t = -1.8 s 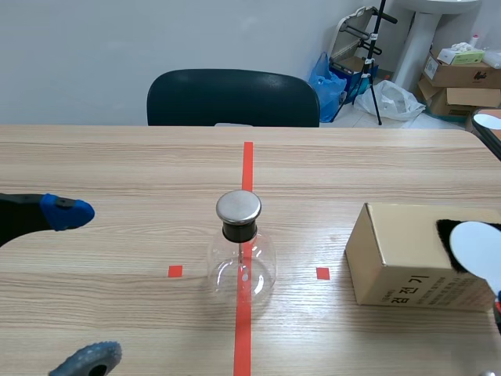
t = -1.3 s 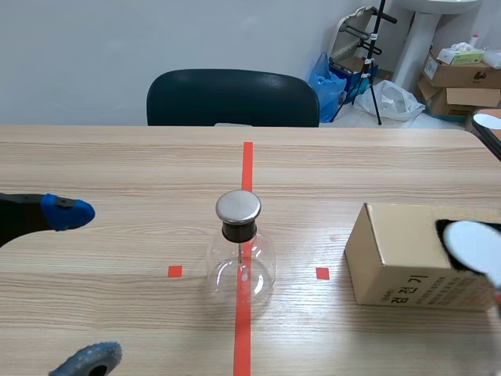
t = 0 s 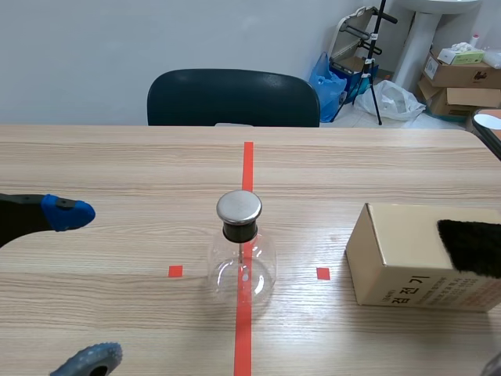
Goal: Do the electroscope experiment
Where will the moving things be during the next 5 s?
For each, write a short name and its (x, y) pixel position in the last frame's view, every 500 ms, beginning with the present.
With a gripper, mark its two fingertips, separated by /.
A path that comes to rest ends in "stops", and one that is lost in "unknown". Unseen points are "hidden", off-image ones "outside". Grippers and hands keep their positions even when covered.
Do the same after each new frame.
robot's right gripper: outside outside (490, 315)/(491, 314) (480, 320)/(480, 319) (497, 320)/(497, 319) outside (491, 317)/(492, 316) (477, 321)/(478, 320) outside outside outside

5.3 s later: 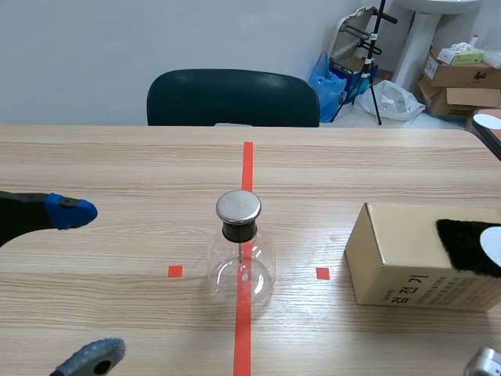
white round paddle: (499, 250) (482, 154) (403, 150) (352, 165) (322, 178) (324, 186) (324, 187) (326, 183) stops
robot's left gripper: (96, 222)/(116, 342) (96, 223)/(117, 342) (109, 241)/(130, 350) (179, 308)/(179, 308) (189, 270)/(189, 270) (197, 276)/(197, 276) stops
robot's right gripper: outside outside (414, 193)/(414, 192) (350, 204)/(351, 203) (325, 234)/(325, 233) (335, 227)/(335, 226) (334, 227)/(335, 226) (336, 223)/(336, 222) stops

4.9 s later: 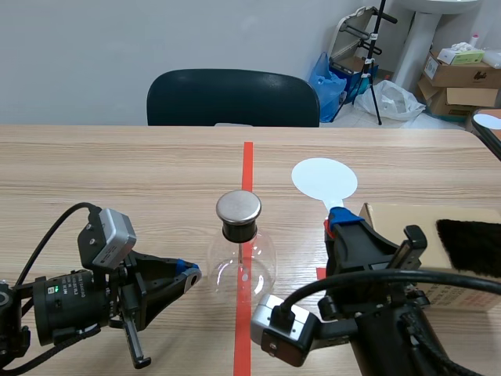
white round paddle: (326, 183) (326, 183) (324, 186) (322, 190) (292, 194) (249, 201) (237, 206) (238, 205) (242, 203) (253, 199) (300, 191)
robot's right gripper: (336, 224)/(336, 222) (336, 224)/(336, 222) (335, 224)/(336, 222) (335, 225)/(335, 224) (311, 228)/(311, 227) (271, 242)/(271, 241) (261, 247)/(261, 246) (262, 247)/(262, 246) (262, 247)/(262, 246) (267, 244)/(267, 243) (329, 222)/(330, 221)

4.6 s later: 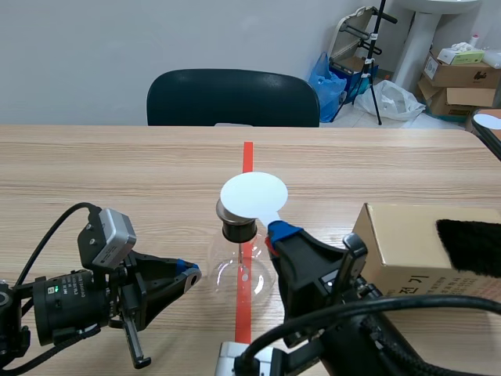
white round paddle: (255, 198) (311, 189) (366, 180) (359, 180) (300, 188) (253, 200) (239, 205) (253, 201) (279, 194) (304, 186) (332, 183)
robot's right gripper: (277, 239)/(277, 238) (342, 220)/(342, 219) (370, 218)/(370, 217) (368, 218)/(369, 217) (312, 226)/(312, 225) (272, 241)/(272, 240) (262, 246)/(262, 245) (262, 246)/(262, 245) (262, 246)/(262, 245) (297, 231)/(297, 230) (362, 218)/(363, 217)

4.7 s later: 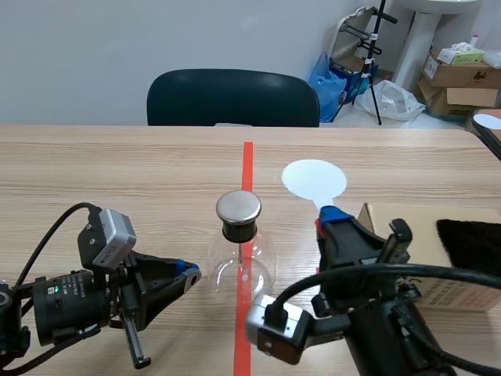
white round paddle: (315, 183) (343, 183) (372, 182) (395, 182) (395, 182) (395, 182) (395, 182) (395, 182) (395, 182) (395, 182) (367, 183)
robot's right gripper: (327, 222)/(327, 221) (380, 218)/(381, 217) (394, 219)/(395, 218) stops

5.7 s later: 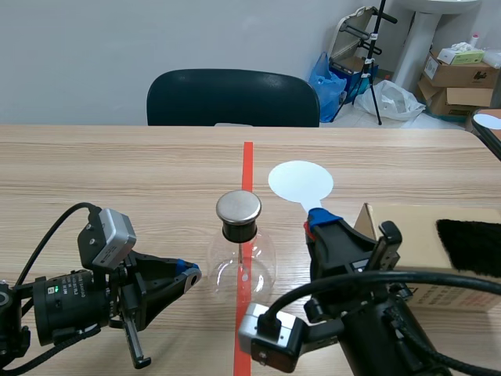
white round paddle: (301, 185) (269, 195) (243, 203) (243, 203) (243, 203) (243, 203) (243, 203) (243, 203) (243, 203) (243, 203) (263, 196)
robot's right gripper: (313, 225)/(314, 224) (269, 243)/(269, 242) (266, 244)/(266, 243) (266, 244)/(266, 243) (266, 244)/(266, 243) (266, 244)/(266, 243) (266, 244)/(266, 243) (266, 244)/(266, 243) (266, 244)/(266, 243) (266, 244)/(266, 243) (277, 239)/(277, 238)

